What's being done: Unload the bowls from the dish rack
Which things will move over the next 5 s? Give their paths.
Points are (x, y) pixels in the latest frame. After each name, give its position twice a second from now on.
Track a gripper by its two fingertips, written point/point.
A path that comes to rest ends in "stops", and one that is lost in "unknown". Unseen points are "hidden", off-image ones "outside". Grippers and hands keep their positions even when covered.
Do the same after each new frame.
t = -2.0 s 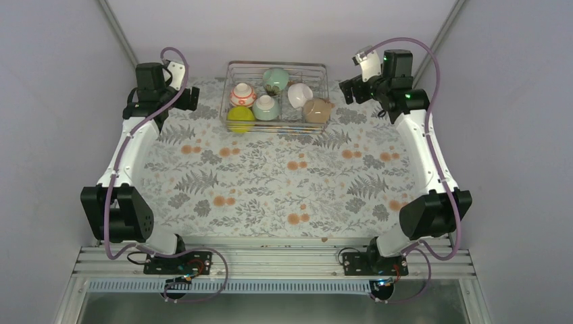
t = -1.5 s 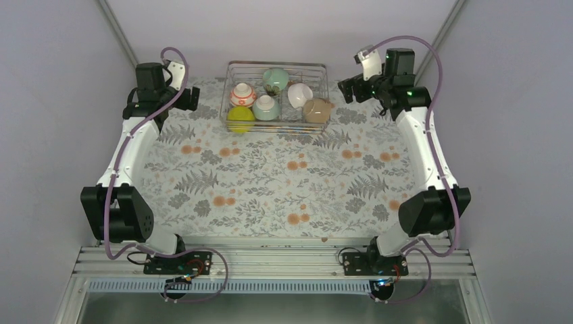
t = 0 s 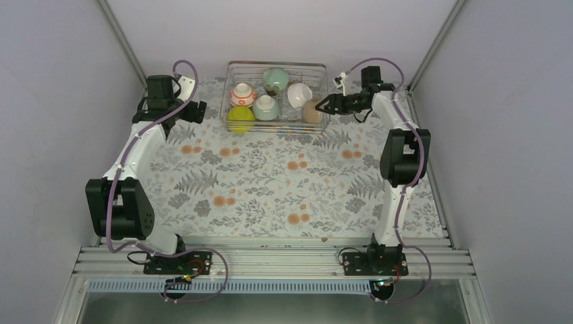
beige bowl: (316, 111) (315, 111) (312, 113) (316, 87) (340, 93) hidden (390, 129) stops
robot's left gripper: (178, 95)/(205, 106) (180, 102)/(207, 112) (180, 103)/(207, 114) (182, 103)/(208, 113) (183, 105)/(209, 115) (182, 107)/(208, 117) (181, 109)/(207, 120) stops
robot's right gripper: (317, 108)/(325, 109) (304, 113)/(314, 111) (306, 117)/(308, 117) (309, 93)/(310, 92) (332, 94)/(332, 94) (379, 108)/(380, 108) (379, 132)/(379, 132) (373, 114)/(387, 109) (308, 94)/(323, 83) (289, 98)/(304, 88) (292, 94)/(309, 83)

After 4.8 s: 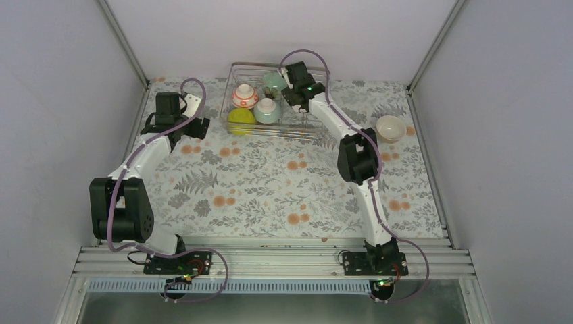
white bowl: (303, 99) hidden hidden hidden hidden hidden hidden hidden hidden hidden (391, 124)
robot's right gripper: (291, 93)/(308, 83) (288, 98)/(308, 85) (292, 100)/(312, 86) (299, 102)/(318, 88) (321, 100)/(340, 85) (325, 97)/(332, 92) (331, 90)/(331, 90) (331, 90)/(331, 90) (339, 75)/(339, 74) (365, 75)/(366, 75) (416, 110)/(416, 110)

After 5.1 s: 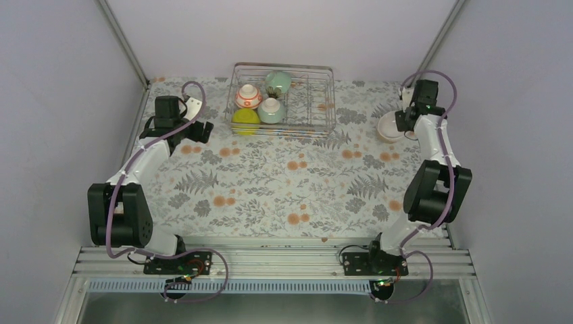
pale green bowl: (271, 111) (271, 111) (271, 111) (271, 111) (271, 111) (271, 111) (271, 111) (271, 111) (271, 111) (271, 111) (273, 123)
wire dish rack: (282, 100) (282, 100) (282, 100) (282, 100) (282, 100) (282, 100) (282, 100) (282, 100) (282, 100) (282, 100) (284, 113)
green bowl with flower motif: (278, 83) (278, 83) (278, 83) (278, 83) (278, 83) (278, 83) (278, 83) (278, 83) (278, 83) (278, 83) (282, 94)
robot's left gripper: (187, 115)/(212, 126) (186, 114)/(211, 125) (186, 114)/(211, 125) (186, 115)/(211, 126) (186, 115)/(212, 127) (187, 115)/(213, 127) (185, 113)/(211, 125) (181, 111)/(207, 123) (178, 110)/(204, 122) stops
robot's right gripper: (409, 120)/(409, 120) (399, 122)/(399, 122) (410, 118)/(410, 118) (406, 122)/(406, 122) (397, 123)/(411, 123) (386, 97)/(408, 93) (317, 107)/(329, 97) (288, 129)/(292, 116) (286, 135)/(288, 128) (286, 130)/(286, 129) (285, 141)/(285, 141)

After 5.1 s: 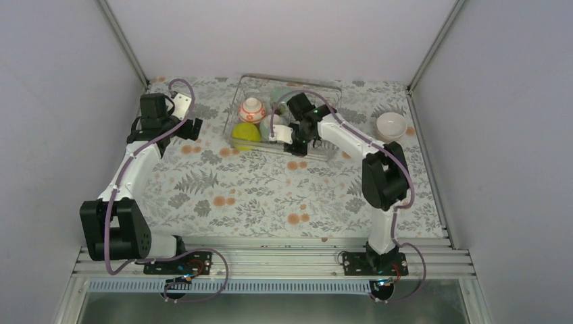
pale green bowl: (273, 128) (272, 150) stops
wire dish rack: (285, 117) (284, 138) stops
yellow-green bowl: (246, 136) (244, 160) stops
orange-patterned white bowl: (252, 110) (249, 132) stops
green bowl with flower motif: (284, 98) (282, 118) (283, 120) hidden (283, 120) stops
robot's right gripper: (285, 151)/(285, 151) (285, 182)/(285, 172) (266, 157)/(268, 141) (268, 157)/(272, 142) (275, 149)/(280, 135) (272, 149)/(277, 136) (272, 152)/(277, 139) stops

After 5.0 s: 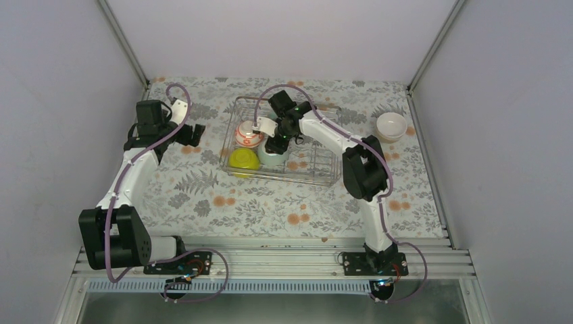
pale green bowl: (272, 152) (272, 152) (274, 144) (277, 135) (278, 127) (278, 119) (279, 110) (279, 103) (276, 101) (271, 103) (264, 108)
robot's left gripper: (178, 116)/(204, 127) (179, 116)/(204, 128) (183, 112)/(208, 124) (200, 103)/(222, 118) (217, 107)/(235, 120) (246, 107)/(259, 118) (262, 109)/(268, 115) (269, 108)/(267, 110) stops
robot's right gripper: (269, 151)/(273, 139) (270, 150)/(274, 140) (272, 148)/(276, 138) (273, 134)/(277, 123) (275, 129)/(279, 119) (275, 116)/(281, 105) (278, 109)/(284, 97) (280, 105)/(286, 94) (276, 103)/(282, 92) (272, 110)/(278, 99) (269, 115)/(274, 105)

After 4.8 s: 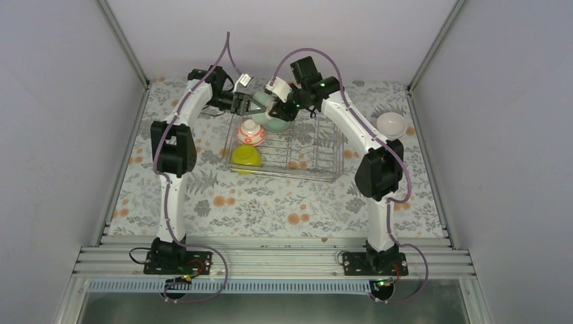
pale green bowl: (264, 107) (264, 108) (269, 108) (287, 116) hidden (301, 129) (305, 128) (305, 127) (306, 125) stops
robot's left gripper: (267, 110)/(266, 110) (267, 111)/(267, 111) (273, 114)/(273, 114) (285, 122)/(286, 124) (288, 137)/(289, 140) (301, 143)/(301, 146) (302, 141)/(301, 143) (302, 143)/(301, 146) (302, 143)/(301, 145) (302, 136)/(301, 139) (306, 135)/(305, 137)
robot's right gripper: (270, 114)/(275, 105) (271, 116)/(276, 106) (281, 118)/(291, 103) (311, 105)/(325, 89) (338, 94)/(354, 81) (334, 101)/(347, 88) (321, 115)/(332, 100) (319, 120)/(327, 104) (316, 126)/(324, 109) (315, 124)/(320, 113) (316, 115)/(317, 115)

